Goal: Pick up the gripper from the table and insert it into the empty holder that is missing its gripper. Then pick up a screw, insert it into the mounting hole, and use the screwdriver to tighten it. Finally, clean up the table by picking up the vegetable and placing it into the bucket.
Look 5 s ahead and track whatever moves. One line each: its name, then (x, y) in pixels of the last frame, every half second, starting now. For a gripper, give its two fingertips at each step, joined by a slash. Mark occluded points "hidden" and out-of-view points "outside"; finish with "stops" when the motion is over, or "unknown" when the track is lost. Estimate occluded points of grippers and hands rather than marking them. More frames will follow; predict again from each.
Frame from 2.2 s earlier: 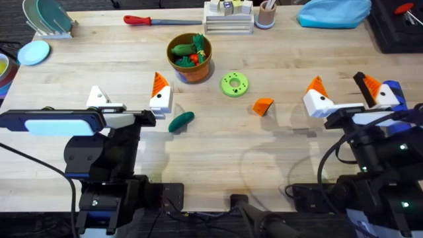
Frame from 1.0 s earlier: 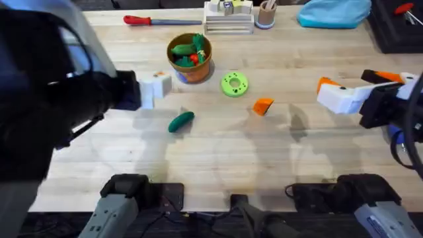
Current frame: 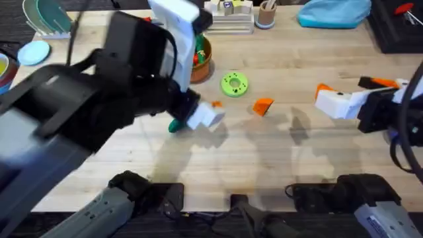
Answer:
left gripper: (177, 78)/(220, 102) (181, 38)/(245, 61) (182, 12)/(250, 59) (172, 65)/(233, 102) (173, 76)/(231, 110) (175, 86)/(229, 117) (175, 86)/(229, 117) (179, 88)/(232, 122) (184, 90)/(235, 127) stops
right gripper: (321, 84)/(362, 80) (311, 126)/(349, 122) (311, 125)/(349, 122) (311, 125)/(349, 122) (311, 125)/(349, 122) (311, 125)/(349, 122) (311, 125)/(349, 122) (308, 108)/(344, 102) (304, 88)/(337, 80) (277, 102)/(307, 87) (258, 114)/(282, 95)

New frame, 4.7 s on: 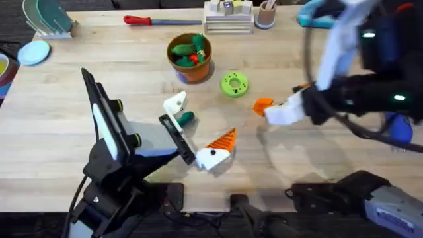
orange gripper finger with black pad: (263, 106) (263, 106) (263, 106) (263, 106) (263, 99) (243, 96) (211, 101) (197, 104) (197, 100) (194, 96) (188, 99)
left gripper: (185, 91)/(235, 128) (185, 91)/(235, 128) (185, 91)/(235, 128) (185, 91)/(235, 128) (185, 91)/(235, 128) (185, 91)/(235, 128) (185, 91)/(235, 127) (183, 91)/(234, 125) (182, 91)/(233, 123) (180, 90)/(231, 120) (178, 90)/(231, 119)
right gripper: (266, 108)/(295, 89) (253, 118)/(274, 99) (257, 115)/(270, 101) (258, 112)/(266, 104) (259, 103)/(266, 96) (240, 95)/(245, 94) (212, 95)/(217, 100) (200, 97)/(207, 104) (201, 91)/(207, 100) (197, 88)/(203, 97) (190, 92)/(196, 102)

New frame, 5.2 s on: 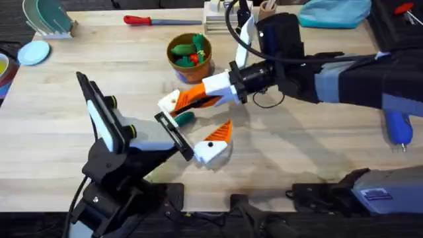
orange gripper finger with black pad: (186, 101) (186, 101) (188, 102) (193, 105) (197, 107) stops
left gripper: (178, 90)/(231, 120) (179, 90)/(232, 120) (187, 93)/(233, 123) (199, 97)/(235, 128) (212, 102)/(238, 133) stops
right gripper: (186, 95)/(193, 105) (184, 93)/(191, 103) (183, 91)/(193, 103) (185, 92)/(197, 104) (187, 92)/(202, 105) (203, 89)/(216, 99) (223, 85)/(233, 91) (230, 92)/(237, 94) (231, 90)/(238, 93) stops

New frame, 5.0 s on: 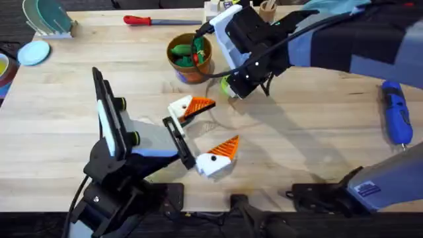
right gripper: (233, 91)/(237, 92) (234, 84)/(237, 85) (224, 76)/(227, 77) (203, 84)/(206, 85) (193, 95)/(197, 96) (185, 104)/(189, 105) (184, 106)/(187, 107) (183, 107)/(186, 109) (180, 113)/(183, 106) (195, 123)/(201, 99) (242, 129)/(258, 96)

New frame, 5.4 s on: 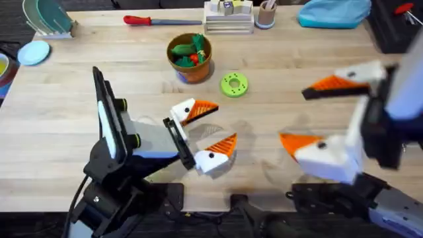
orange gripper finger with black pad: (200, 110) (205, 117) (210, 122) stops
small black screw: (187, 110) (191, 117) (194, 124) stops
left gripper: (219, 106)/(237, 133) (223, 113)/(232, 126) (227, 118)/(228, 120) stops
right gripper: (279, 134)/(304, 94) (284, 147)/(306, 106) (285, 154)/(303, 114) (266, 135)/(281, 107) (247, 116)/(258, 101) (301, 81)/(312, 71) (390, 73)/(410, 61) (374, 94)/(403, 89) (366, 102)/(397, 97) (369, 101)/(399, 97) (375, 100)/(400, 98)

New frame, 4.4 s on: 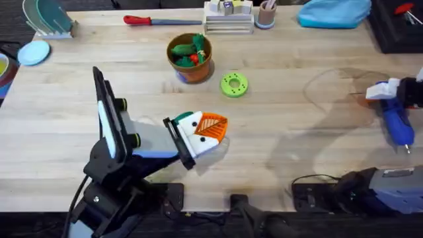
blue electric screwdriver: (395, 115) (395, 115) (395, 114) (394, 111) (392, 100) (393, 64) (389, 45) (349, 35) (275, 42) (228, 48) (200, 53)
right gripper: (368, 101)/(399, 97) (374, 101)/(400, 99) (377, 98)/(401, 97) (379, 94)/(402, 94) (381, 84)/(405, 86) (392, 40)/(414, 52) (400, 5)/(422, 19) (360, 0)/(386, 1) (271, 5)/(296, 0) (214, 16)/(240, 6) (182, 31)/(208, 17)

